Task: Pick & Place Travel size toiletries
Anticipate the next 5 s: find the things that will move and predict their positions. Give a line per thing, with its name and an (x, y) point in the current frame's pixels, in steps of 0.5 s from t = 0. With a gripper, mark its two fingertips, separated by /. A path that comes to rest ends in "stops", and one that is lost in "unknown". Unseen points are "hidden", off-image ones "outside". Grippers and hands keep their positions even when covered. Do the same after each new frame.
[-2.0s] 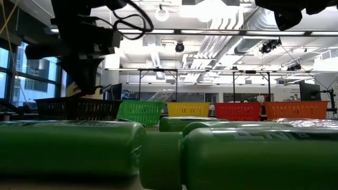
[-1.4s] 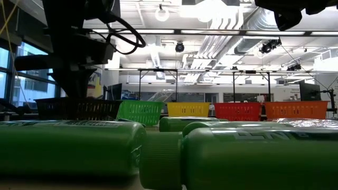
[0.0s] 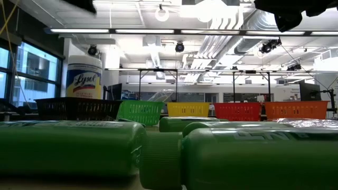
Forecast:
robot's left gripper: (95, 11)/(89, 8) outside (61, 13)/(61, 13) (52, 15)/(52, 15) (51, 26)/(51, 26) (53, 27)/(53, 27) (54, 35)/(54, 35) (54, 39)/(54, 39) stops
robot's right gripper: (255, 1)/(255, 2) (255, 1)/(255, 2) (256, 2)/(255, 2) (256, 8)/(256, 9) (257, 14)/(257, 14) (281, 26)/(281, 26) outside outside outside outside outside

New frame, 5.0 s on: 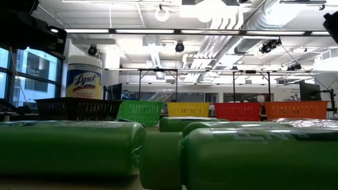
robot's left gripper: (54, 39)/(54, 39) (54, 39)/(54, 39) (53, 42)/(53, 42) (53, 42)/(53, 42) (53, 43)/(53, 43) (53, 43)/(53, 43) (53, 43)/(53, 43) (54, 39)/(54, 39) (55, 38)/(55, 38) (66, 29)/(66, 29) (74, 33)/(74, 33)

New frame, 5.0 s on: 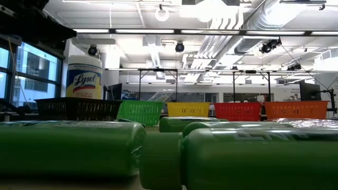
black comb in clear wrapper: hidden (277, 2) (269, 20) (265, 29) (260, 40) (246, 49) (242, 76) (243, 98) (243, 109) hidden hidden
robot's left gripper: (74, 33)/(74, 33) (74, 34)/(74, 34) (75, 33)/(75, 33) (75, 32)/(75, 32) (75, 32)/(75, 32) (76, 32)/(76, 32) (76, 33)/(76, 33) (75, 40)/(75, 40) stops
robot's right gripper: outside outside (264, 23)/(264, 23) (262, 28)/(262, 28) (257, 44)/(257, 44) (245, 51)/(245, 51) (238, 77)/(238, 77) (246, 97)/(246, 97) (241, 111)/(241, 111) (234, 114)/(234, 114) (234, 116)/(233, 115)

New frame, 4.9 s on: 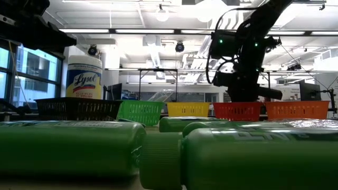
robot's left gripper: (74, 42)/(74, 42) (74, 42)/(74, 42) (71, 38)/(71, 38) (73, 46)/(73, 46) (69, 57)/(69, 57) (66, 65)/(66, 65) (65, 69)/(65, 69) (65, 69)/(65, 69) (65, 69)/(65, 69) (65, 63)/(65, 63) (64, 65)/(64, 65)
robot's right gripper: (235, 118)/(235, 118) (232, 100)/(224, 95) (226, 32)/(223, 35) (235, 16)/(234, 16) (254, 14)/(254, 15) (258, 4)/(258, 4) (253, 51)/(252, 51) (305, 98)/(304, 97) outside/(329, 113) (336, 144)/(306, 126) (308, 142)/(299, 134)

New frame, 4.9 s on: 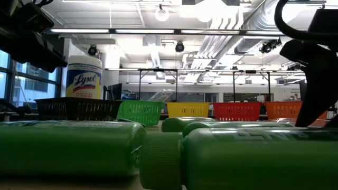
brown oval item in clear bag: (309, 129) (300, 90) (291, 52) (281, 13) hidden (327, 32) (333, 39) (336, 44) (335, 44) hidden hidden
small green bottle: (192, 125) (195, 125) (197, 125) (199, 126) stops
robot's left gripper: (64, 65)/(64, 65) (64, 65)/(64, 65) (64, 65)/(64, 65) (64, 65)/(64, 65) (64, 65)/(64, 65) (64, 65)/(64, 65) (59, 69)/(59, 69) stops
robot's right gripper: (314, 142)/(299, 130) (311, 113)/(311, 113) (292, 10)/(291, 10) outside outside outside/(328, 70) outside outside outside (321, 19)/(321, 19) outside

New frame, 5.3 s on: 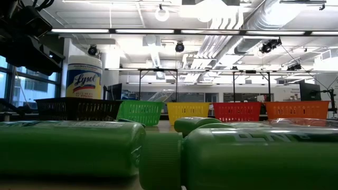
brown oval item in clear bag: hidden (264, 2) (270, 9) (267, 13) (258, 14) (249, 16) (258, 29) (270, 46) (282, 62) (290, 84) (291, 99)
robot's right gripper: outside outside (294, 8)/(294, 8) (282, 7)/(282, 7) (263, 2)/(263, 2) (266, 9)/(266, 9) outside (279, 4)/(279, 4) (297, 46)/(297, 46) (302, 75)/(302, 75) (294, 95)/(294, 95)

